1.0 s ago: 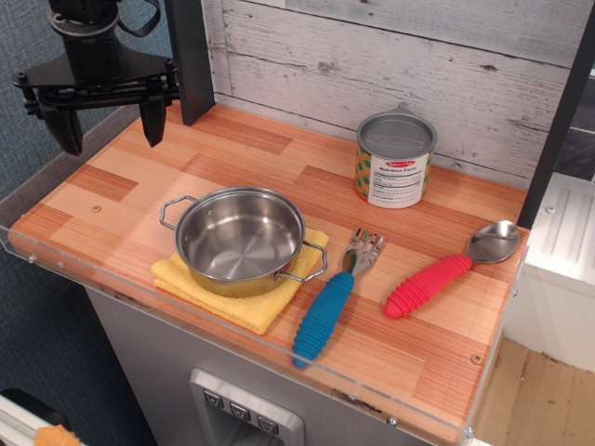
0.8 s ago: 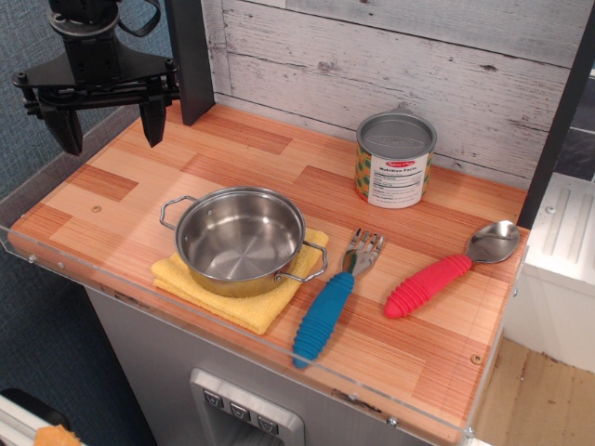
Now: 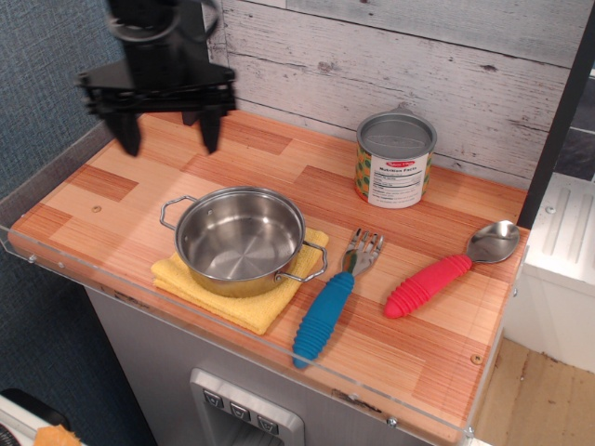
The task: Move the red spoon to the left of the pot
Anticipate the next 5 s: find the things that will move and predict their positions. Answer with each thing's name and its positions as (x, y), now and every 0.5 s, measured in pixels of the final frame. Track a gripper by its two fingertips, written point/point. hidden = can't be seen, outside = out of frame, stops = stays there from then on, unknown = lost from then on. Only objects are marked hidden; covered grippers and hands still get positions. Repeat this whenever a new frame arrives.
red-handled spoon: (452, 269) (452, 269) (452, 269) (452, 269) (452, 269) (447, 269) (430, 248) (386, 201) (287, 175) (204, 174) (134, 178)
black robot gripper: (132, 154)/(211, 151) (254, 154)/(330, 169) (352, 190)/(420, 216) (388, 229)/(452, 266) (404, 255)/(465, 296) (412, 269)/(455, 301) (400, 252)/(429, 273) (357, 207)/(387, 226) (261, 181)/(293, 198) (178, 181)/(209, 196) (106, 186)/(138, 199)

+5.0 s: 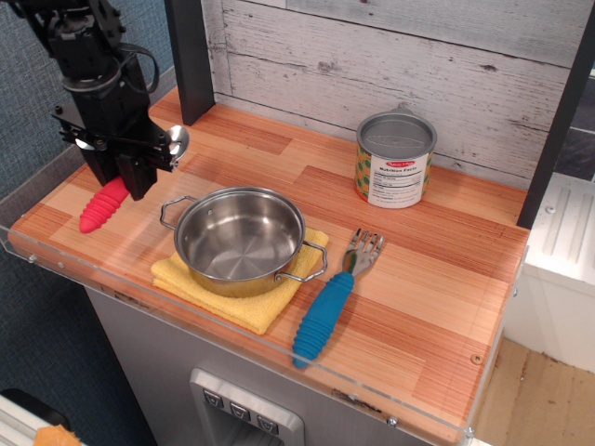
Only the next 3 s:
red-handled spoon: (134, 178) (128, 190) (131, 203) (133, 211) (133, 216) stops
black robot gripper: (106, 186)/(138, 199) (102, 197)/(131, 212) (104, 210)/(133, 225) (107, 218)/(136, 231) (82, 218)/(135, 232) (73, 193)/(133, 209) (79, 167)/(146, 182)

